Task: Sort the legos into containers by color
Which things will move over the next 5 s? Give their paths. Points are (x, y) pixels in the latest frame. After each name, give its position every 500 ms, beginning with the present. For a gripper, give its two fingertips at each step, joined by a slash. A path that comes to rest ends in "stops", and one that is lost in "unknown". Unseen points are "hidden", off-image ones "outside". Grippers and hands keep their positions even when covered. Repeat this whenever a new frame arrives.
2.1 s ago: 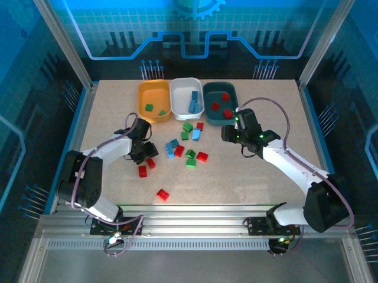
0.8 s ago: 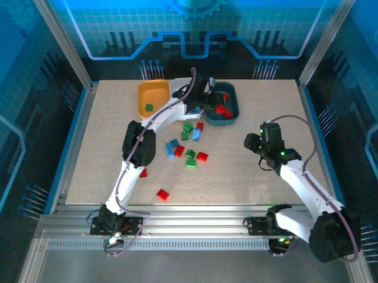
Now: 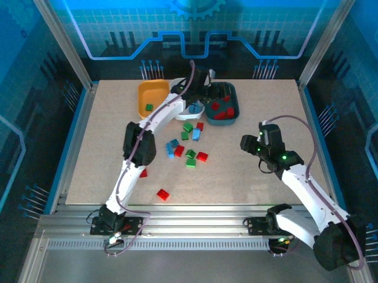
green square lego brick: (191, 163) (191, 163) hidden hidden hidden hidden hidden hidden (164, 111) stops
robot's left gripper: (214, 97)/(227, 92) (158, 132)/(173, 122) (142, 148)/(156, 136) (137, 153)/(150, 141) (135, 154)/(147, 141) (134, 164)/(145, 149) (137, 163)/(147, 149) (140, 162)/(150, 148) (158, 162)/(169, 151) stops
robot's right gripper: (245, 140)/(257, 143) (198, 161)/(212, 157) (184, 165)/(199, 163) (185, 164)/(196, 163) (187, 162)/(195, 161) (163, 119)/(171, 118) (156, 111)/(168, 107) (170, 118)/(183, 112) (200, 161)/(215, 152) (201, 156)/(212, 150) (208, 148)/(214, 146)

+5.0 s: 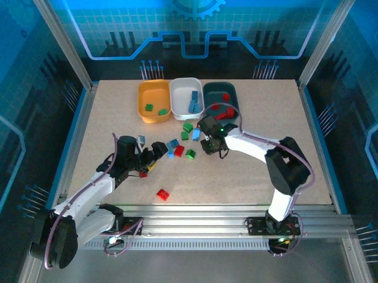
long blue lego brick: (169, 150) (169, 150) (169, 150) (169, 150) (167, 147) hidden hidden hidden (181, 96) stops
robot's left gripper: (157, 162)/(168, 150) (155, 165)/(169, 153) (163, 153)/(177, 146) (166, 151)/(172, 149) (165, 146)/(169, 145) (190, 102)/(194, 101) (183, 100)/(195, 98) (180, 118)/(198, 115) (185, 156)/(202, 156) (186, 155)/(199, 155) (190, 153)/(198, 153)
robot's right gripper: (209, 148)/(214, 145) (224, 100)/(231, 100) (223, 110)/(236, 110) (227, 132)/(240, 132) (228, 132)/(241, 132) (226, 138)/(238, 139) (225, 138)/(238, 139) (227, 137)/(240, 138) stops

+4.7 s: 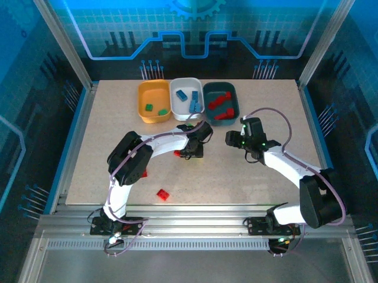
red rectangular lego brick: (179, 151) (179, 151) (179, 151) (179, 151) (179, 151) hidden hidden hidden hidden (223, 110) (223, 110)
robot's left gripper: (187, 154)/(197, 154) (191, 148)/(199, 148) (163, 105)/(171, 102) (154, 107)/(168, 102) (138, 108)/(156, 97) (128, 165)/(143, 152) (132, 167)/(145, 153) (135, 165)/(148, 152) (153, 171)/(166, 159) (155, 171)/(169, 160) (147, 165)/(161, 153)
robot's right gripper: (229, 136)/(242, 138) (230, 136)/(242, 137) (229, 136)/(242, 138) (221, 138)/(235, 138) (184, 157)/(201, 152) (174, 157)/(190, 155) (175, 150)/(184, 149) (190, 151)/(196, 150) (221, 109)/(227, 109) (220, 102)/(229, 103) (215, 114)/(228, 115)

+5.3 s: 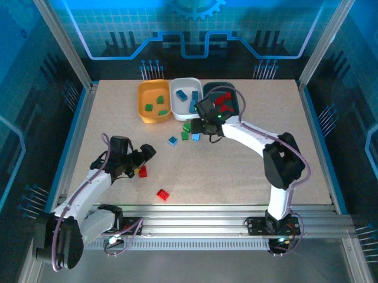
blue rectangular lego brick: (196, 134) (196, 135) (196, 135) hidden hidden (180, 111) stops
robot's left gripper: (140, 166)/(153, 153) (139, 166)/(152, 153) (139, 165)/(153, 152) (148, 166)/(160, 153) (148, 163)/(161, 151) (133, 172)/(150, 160) (135, 180)/(148, 173) (138, 177)/(143, 175) (138, 168)/(155, 164) (137, 160)/(153, 157) (138, 162)/(151, 159)
robot's right gripper: (196, 127)/(211, 127) (191, 133)/(202, 133) (199, 135)/(205, 135) (187, 98)/(193, 98) (183, 100)/(195, 99) (199, 113)/(213, 112) (214, 131)/(227, 131) (218, 133)/(231, 133) stops

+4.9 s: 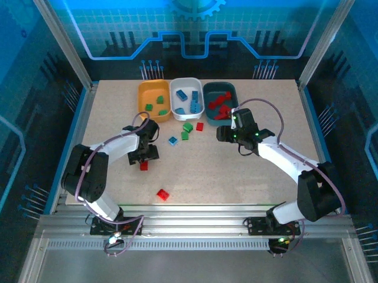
red rectangular lego brick: (144, 165) (150, 160) (171, 143) (200, 120) (215, 109) (214, 110) (214, 110) (214, 110) (214, 110) (213, 111) hidden
red rectangular lego brick: (163, 195) (163, 195) (163, 195) (163, 195) (163, 195) (163, 195) hidden hidden hidden (216, 103) hidden
robot's left gripper: (137, 161)/(152, 158) (144, 164)/(150, 162) (169, 143)/(174, 142) (211, 108)/(215, 107) (212, 103)/(227, 97) (157, 114)/(171, 103) (130, 164)/(142, 149) (128, 164)/(138, 148) (134, 163)/(142, 147) (151, 165)/(161, 151) (150, 165)/(160, 152)
robot's right gripper: (220, 132)/(232, 132) (220, 132)/(233, 133) (229, 132)/(241, 134) (239, 135)/(250, 139) (238, 133)/(250, 137) (192, 152)/(206, 146) (160, 200)/(170, 187) (165, 193)/(170, 188) (194, 137)/(200, 135) (216, 99)/(226, 100) (204, 111)/(215, 110)

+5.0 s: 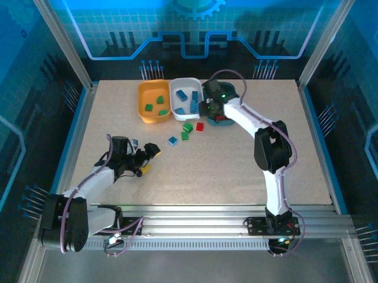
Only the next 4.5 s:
blue square lego brick: (172, 141) (172, 141) (176, 144) (178, 147) (189, 123) (198, 104) stops
green square lego brick: (185, 136) (185, 136) (185, 137) hidden hidden (185, 141) (185, 141) (185, 141) (180, 137) (163, 114)
robot's left gripper: (150, 165)/(160, 152) (136, 167)/(144, 151) (135, 169)/(143, 152) (135, 170)/(143, 153) (141, 171)/(151, 155) (155, 164)/(168, 151) (170, 151)/(186, 143) (177, 142)/(191, 138) (180, 141)/(185, 140) (166, 120)/(171, 119)
robot's right gripper: (203, 111)/(214, 111) (169, 134)/(180, 129) (169, 141)/(178, 136) (173, 145)/(177, 143) (181, 107)/(186, 106) (189, 99)/(198, 98) (199, 100)/(210, 100) (219, 135)/(230, 135) (221, 130)/(232, 130) (220, 129)/(231, 130)

